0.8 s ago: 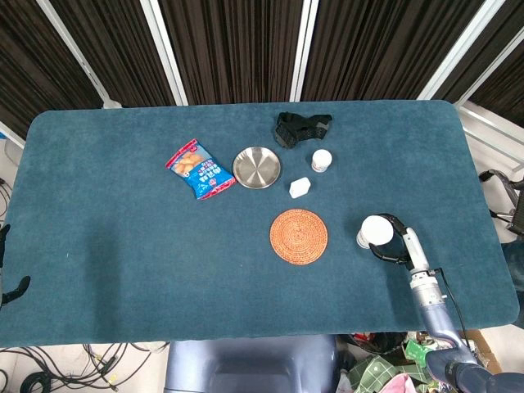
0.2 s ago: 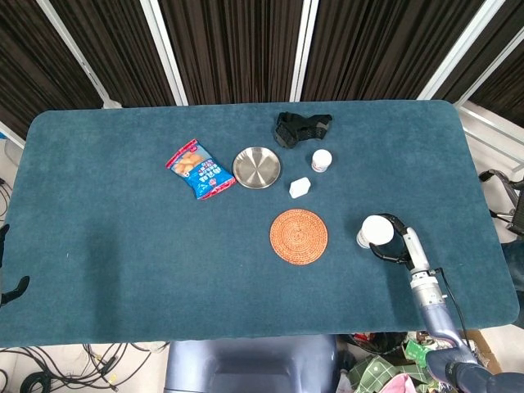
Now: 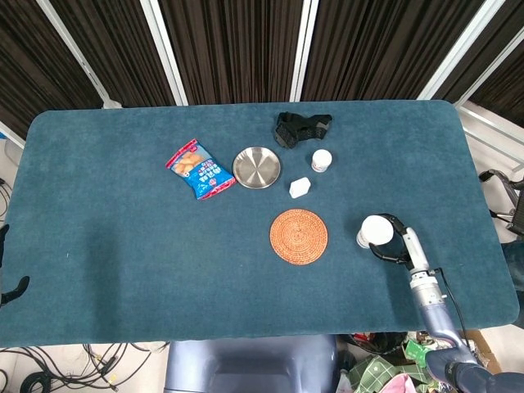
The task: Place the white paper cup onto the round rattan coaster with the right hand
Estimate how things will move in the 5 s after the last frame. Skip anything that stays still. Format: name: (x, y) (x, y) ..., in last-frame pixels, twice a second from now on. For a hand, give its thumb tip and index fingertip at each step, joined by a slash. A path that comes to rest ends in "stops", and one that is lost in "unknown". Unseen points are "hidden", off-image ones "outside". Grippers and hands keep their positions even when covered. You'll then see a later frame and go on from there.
white paper cup: (375, 232) (374, 231) (365, 226) (350, 220) (309, 219) (299, 225) stops
right robot hand: (370, 244)/(376, 216) (368, 243)/(375, 216) (360, 239)/(366, 210) (346, 233)/(351, 204) (305, 232)/(309, 201) (296, 237)/(300, 207) (294, 241)/(297, 210) (297, 247)/(300, 206) (337, 247)/(341, 197) (397, 249)/(401, 196) (431, 274)/(434, 221)

